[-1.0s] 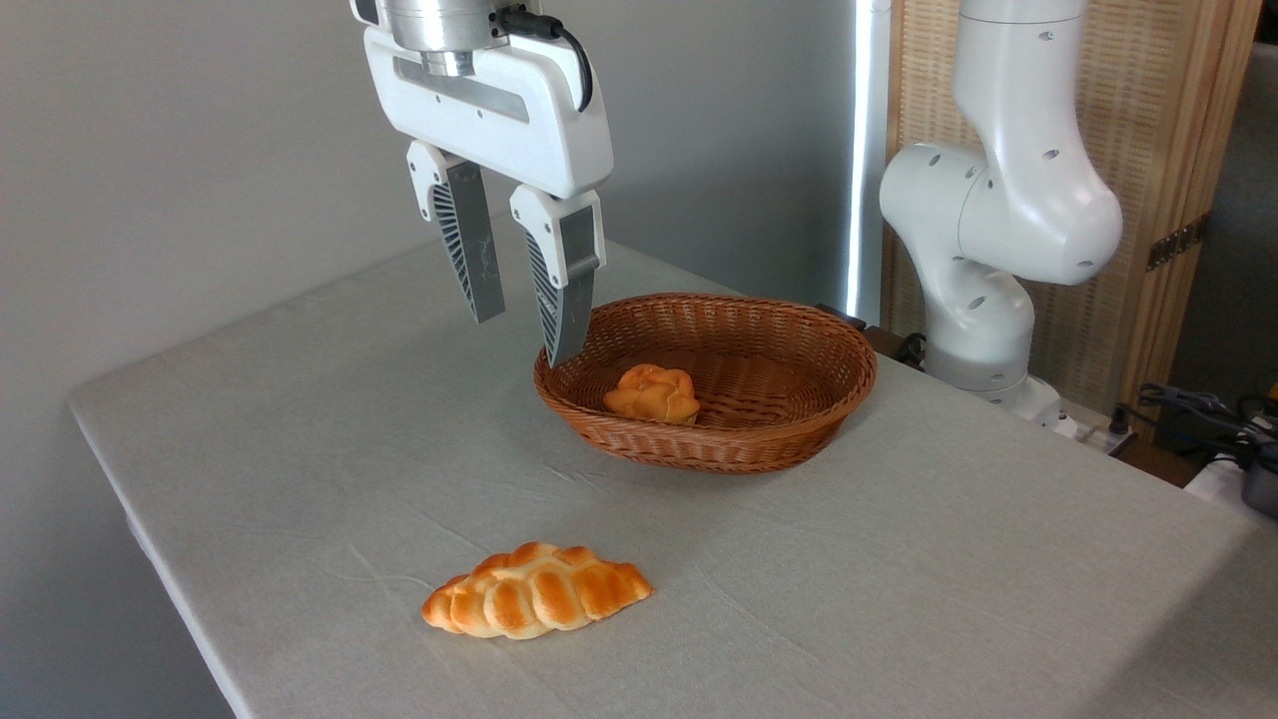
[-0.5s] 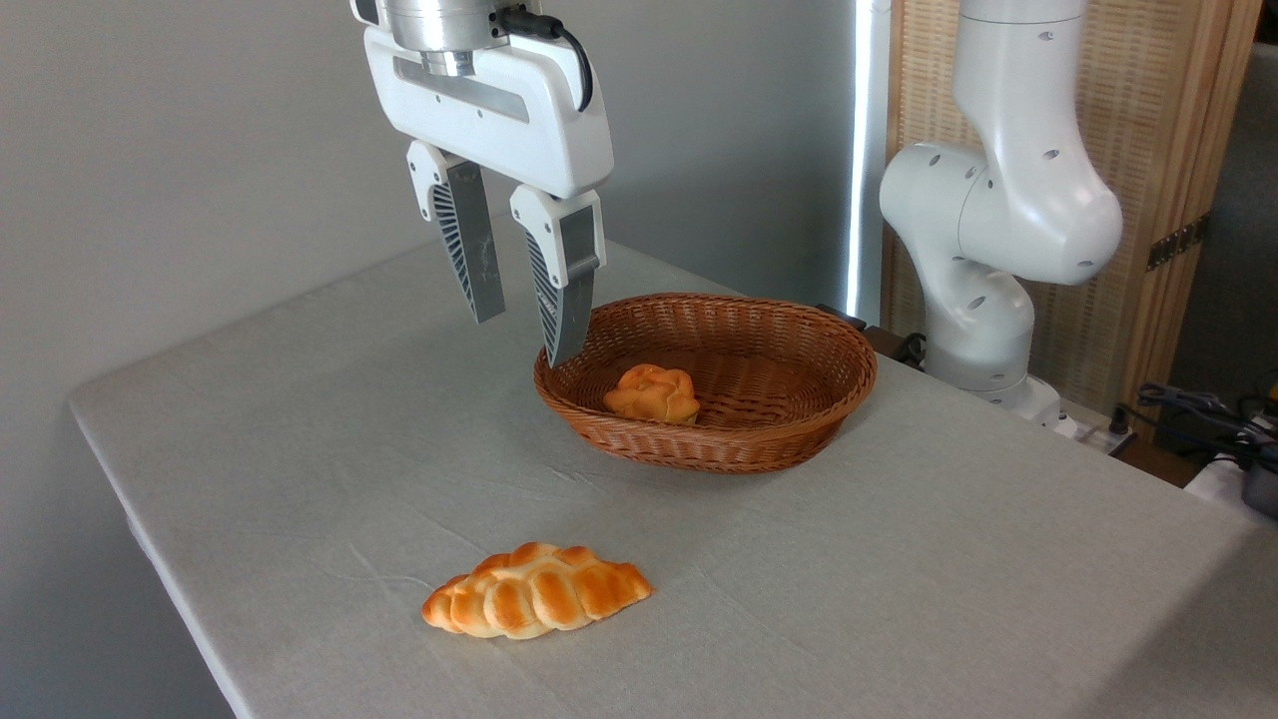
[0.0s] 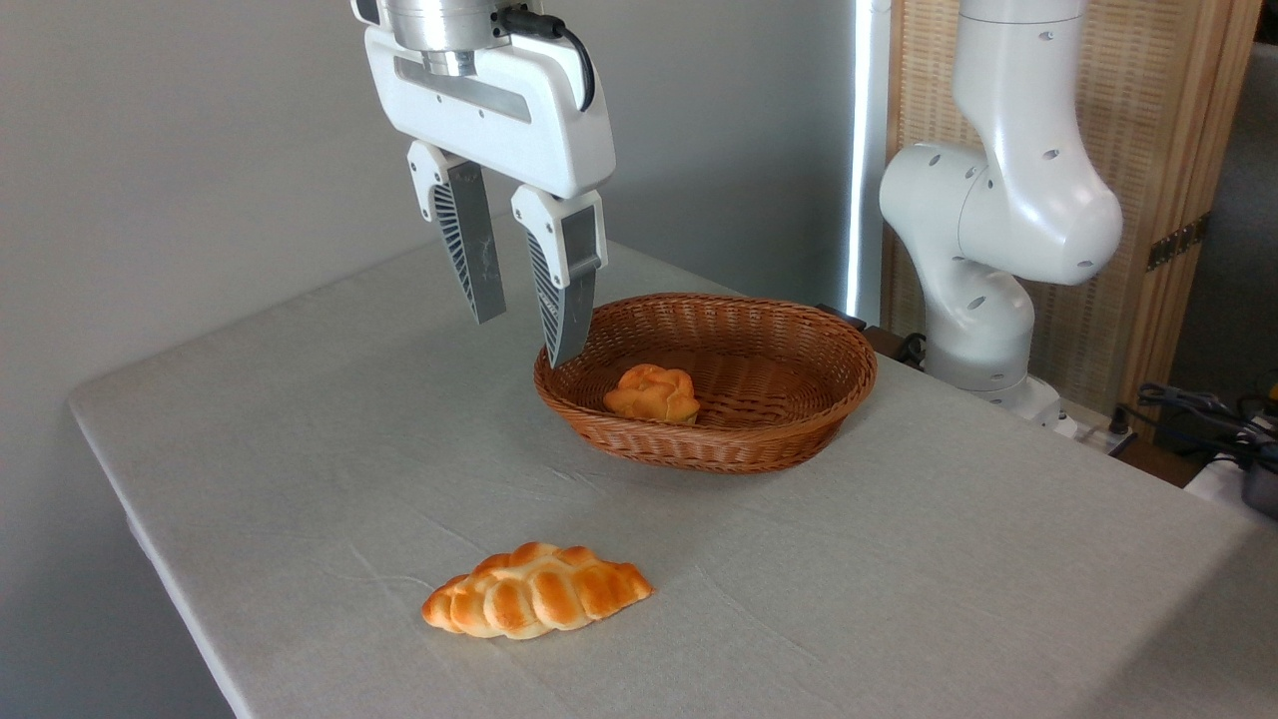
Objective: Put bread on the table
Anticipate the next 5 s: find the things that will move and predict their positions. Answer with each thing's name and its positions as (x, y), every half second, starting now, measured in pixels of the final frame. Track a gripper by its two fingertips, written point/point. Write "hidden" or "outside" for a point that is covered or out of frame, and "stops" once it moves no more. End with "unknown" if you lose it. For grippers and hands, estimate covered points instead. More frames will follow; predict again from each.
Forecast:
small round bread roll: (653, 397) (653, 397) (653, 397) (653, 397) (653, 397) (653, 397) (653, 397) (653, 397) (653, 401) (659, 385) (607, 357)
robot gripper: (491, 318)/(567, 362) (491, 318)/(567, 362) (519, 312)/(593, 355) (561, 322)/(622, 363) (602, 333)/(651, 371) (629, 346)/(670, 382) (633, 361)/(673, 397) (638, 376)/(676, 412) (650, 391)/(672, 411) (658, 371)/(676, 385) (606, 338)/(624, 353)

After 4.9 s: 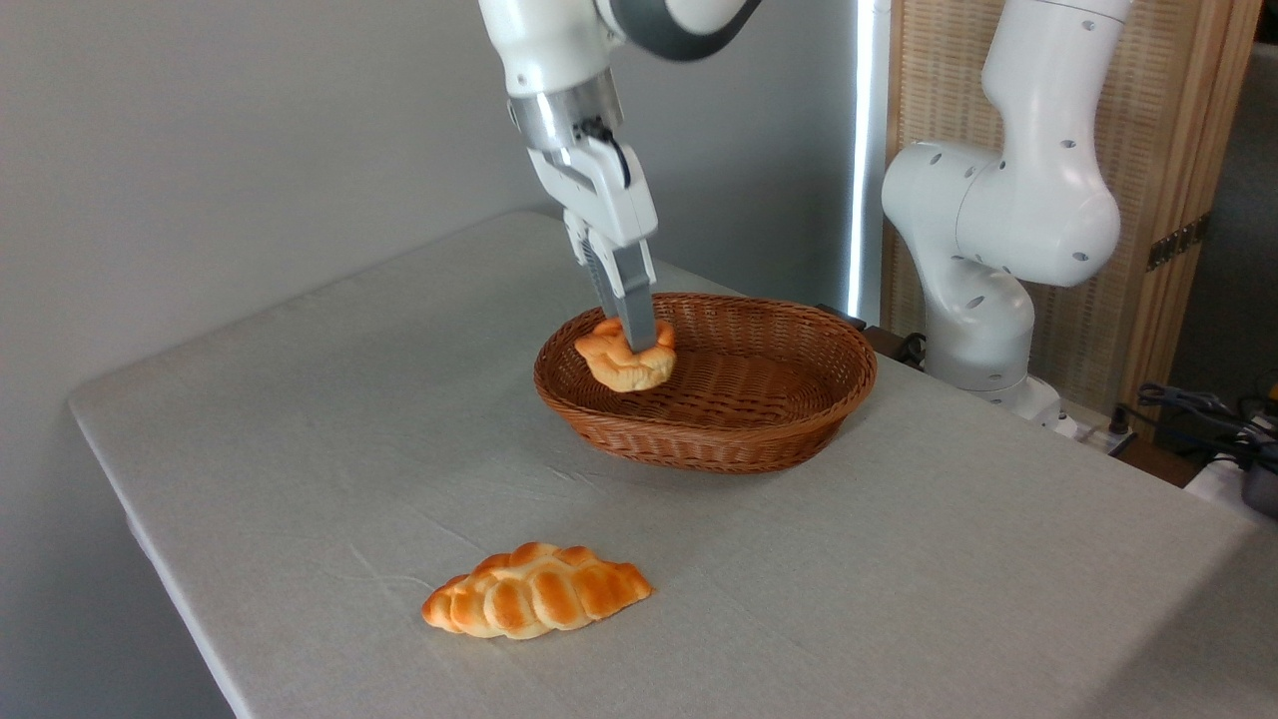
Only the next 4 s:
small round bread roll: (627, 354) (529, 369) (467, 437) (460, 446) (452, 454) stops
robot gripper: (625, 336)/(643, 350) (531, 350)/(549, 365) (473, 415)/(483, 435) (469, 391)/(493, 419) (465, 367)/(503, 402) (462, 342)/(523, 383) (472, 320)/(545, 363) stops

